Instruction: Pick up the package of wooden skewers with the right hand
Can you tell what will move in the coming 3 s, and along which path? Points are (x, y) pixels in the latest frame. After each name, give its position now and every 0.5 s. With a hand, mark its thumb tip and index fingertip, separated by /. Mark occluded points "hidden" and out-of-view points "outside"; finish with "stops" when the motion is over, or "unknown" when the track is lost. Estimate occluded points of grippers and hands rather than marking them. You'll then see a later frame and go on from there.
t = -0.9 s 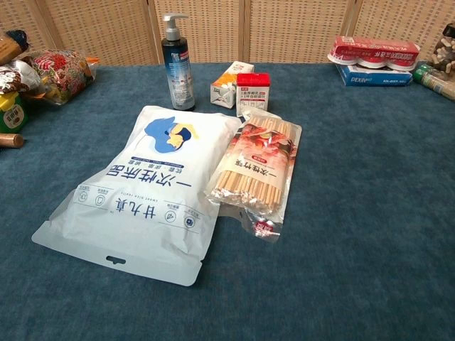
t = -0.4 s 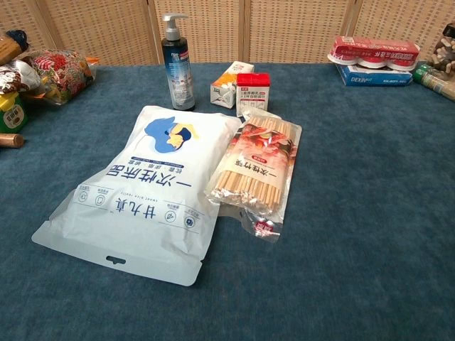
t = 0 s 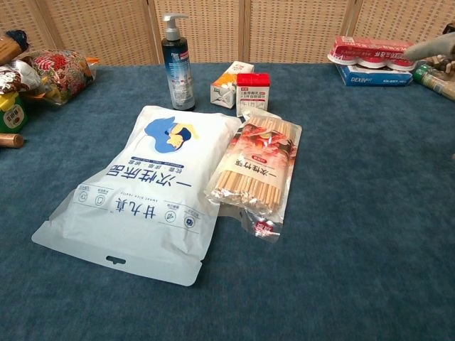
package of wooden skewers: (256, 170) (256, 170) (256, 170) (256, 170) (268, 173) (288, 163) (306, 146)
right robot hand: (454, 117)/(404, 55) (366, 168)/(298, 109) (314, 187)/(237, 146) (299, 193)/(222, 161) (299, 196)/(240, 176) (310, 187)/(264, 172) (325, 171)/(280, 153)

